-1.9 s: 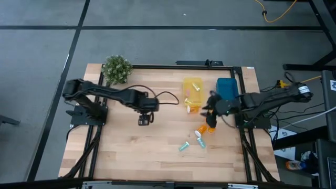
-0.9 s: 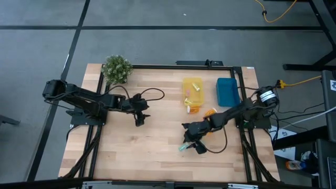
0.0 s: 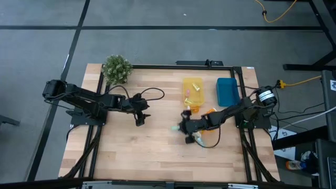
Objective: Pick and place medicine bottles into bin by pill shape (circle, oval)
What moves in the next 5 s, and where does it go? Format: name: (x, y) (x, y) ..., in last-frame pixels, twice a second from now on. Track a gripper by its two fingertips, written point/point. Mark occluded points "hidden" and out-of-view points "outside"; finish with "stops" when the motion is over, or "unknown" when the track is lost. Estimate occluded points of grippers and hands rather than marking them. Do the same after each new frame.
teal medicine vial: (176, 128) (193, 91) (194, 87) (194, 87) hidden (193, 95) (193, 95) (193, 95) hidden hidden hidden
robot's right gripper: (178, 129)/(178, 125) (192, 94)/(195, 91) (194, 90)/(197, 87) (192, 89)/(197, 85) (188, 99)/(193, 95) (195, 133)/(199, 128) (199, 141)/(204, 138) (201, 143)/(206, 140) (197, 141)/(199, 139) (190, 95)/(192, 92) (200, 84)/(202, 82)

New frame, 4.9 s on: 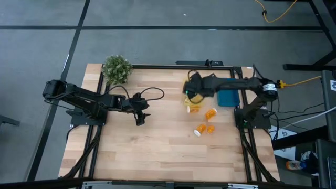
robot's left gripper: (149, 106)/(150, 114) (149, 106)/(150, 114) (149, 106)/(150, 114) (149, 106)/(150, 114) (146, 105)/(147, 113) (141, 99)/(143, 106) (136, 99)/(138, 106) stops
robot's right gripper: (199, 84)/(201, 83) (187, 87)/(189, 85) (191, 88)/(193, 86) (190, 88)/(194, 84) (198, 92)/(202, 87) (207, 92)/(212, 88) (207, 94)/(212, 89) (210, 104)/(215, 100) (210, 111)/(215, 107) (203, 116)/(205, 110) (198, 114)/(201, 106)

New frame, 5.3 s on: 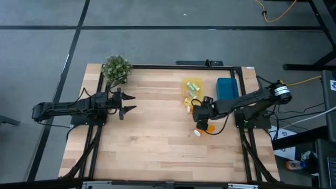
robot's right gripper: (198, 117)/(200, 109) (213, 117)/(213, 108) (212, 118)/(211, 110) (212, 118)/(210, 110) (211, 115)/(211, 109) (211, 113)/(212, 108) (221, 99)/(224, 94) (228, 90)/(232, 86) (224, 90)/(229, 87) stops

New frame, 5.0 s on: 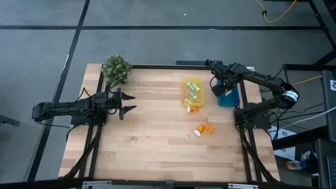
robot's right gripper: (222, 91)/(228, 88) (222, 91)/(228, 88) (218, 95)/(224, 93) (212, 102)/(218, 99) (203, 115)/(206, 110) (200, 129)/(199, 123) (203, 133)/(200, 127) (200, 134)/(198, 128) (199, 134)/(197, 128) (198, 133)/(196, 127) (195, 128)/(195, 121)

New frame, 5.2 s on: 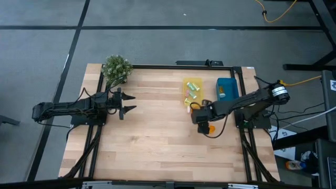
robot's right gripper: (199, 122)/(200, 115) (224, 97)/(231, 93) (227, 90)/(234, 89) (228, 88)/(235, 87) (223, 89)/(232, 88) (205, 99)/(211, 96) (197, 114)/(201, 107) (196, 116)/(197, 107) (195, 115)/(196, 106) (194, 120)/(194, 111) (192, 120)/(193, 111)

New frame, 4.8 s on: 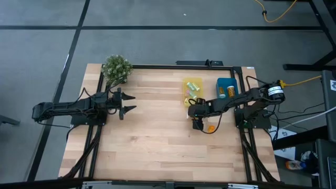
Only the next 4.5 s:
slim orange pill bottle: (192, 115) (192, 115) (193, 116) hidden hidden hidden (226, 101) hidden hidden (226, 101)
robot's right gripper: (192, 120)/(193, 111) (192, 122)/(193, 113) (192, 122)/(194, 117) (208, 101)/(213, 98) (226, 90)/(232, 89) (227, 89)/(235, 88) (226, 90)/(233, 89) (217, 96)/(224, 95) (210, 109)/(217, 106) (211, 125)/(217, 121)

